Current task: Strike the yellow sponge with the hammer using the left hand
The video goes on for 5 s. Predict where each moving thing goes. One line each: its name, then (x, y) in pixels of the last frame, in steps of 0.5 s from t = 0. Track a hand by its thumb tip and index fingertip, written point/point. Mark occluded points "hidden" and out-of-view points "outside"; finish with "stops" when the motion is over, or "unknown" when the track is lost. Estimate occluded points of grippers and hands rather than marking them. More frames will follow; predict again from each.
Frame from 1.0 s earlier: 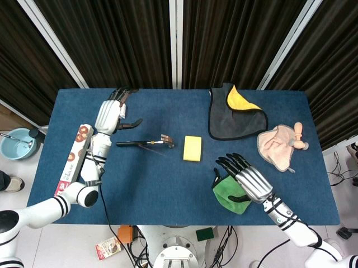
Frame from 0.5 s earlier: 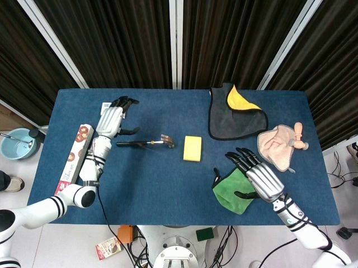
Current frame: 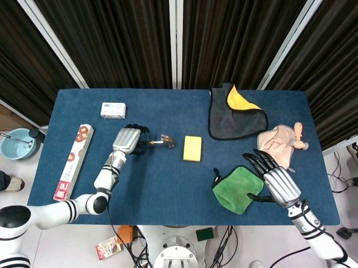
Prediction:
claw hammer with black handle: (147, 143) (147, 143) (147, 143) (147, 143) (147, 142) (146, 140) (149, 137) (156, 136) (167, 137) stops
left robot hand: (145, 150)/(149, 131) (149, 147)/(153, 133) (153, 145)/(156, 135) (154, 145)/(157, 135) (154, 145)/(156, 136) (154, 144)/(156, 135) (157, 141)/(159, 132) (163, 140)/(167, 133) (173, 143)/(178, 135) stops

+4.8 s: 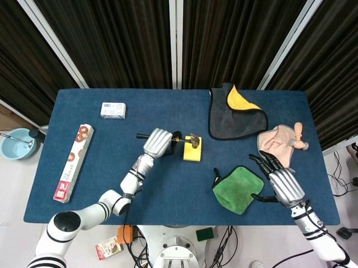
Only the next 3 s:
claw hammer with black handle: (169, 139) (165, 139) (162, 135) (145, 137) (137, 141) stops
left robot hand: (176, 143)/(181, 136) (171, 143)/(176, 136) (169, 139)/(173, 131) (152, 141)/(156, 134) (143, 147)/(142, 126) (95, 138)/(92, 110) (50, 171)/(41, 142)
right robot hand: (252, 195)/(249, 155) (251, 195)/(248, 155) (252, 194)/(250, 155) (252, 195)/(249, 155) (255, 195)/(253, 155) (280, 188)/(286, 148) (301, 189)/(312, 150)

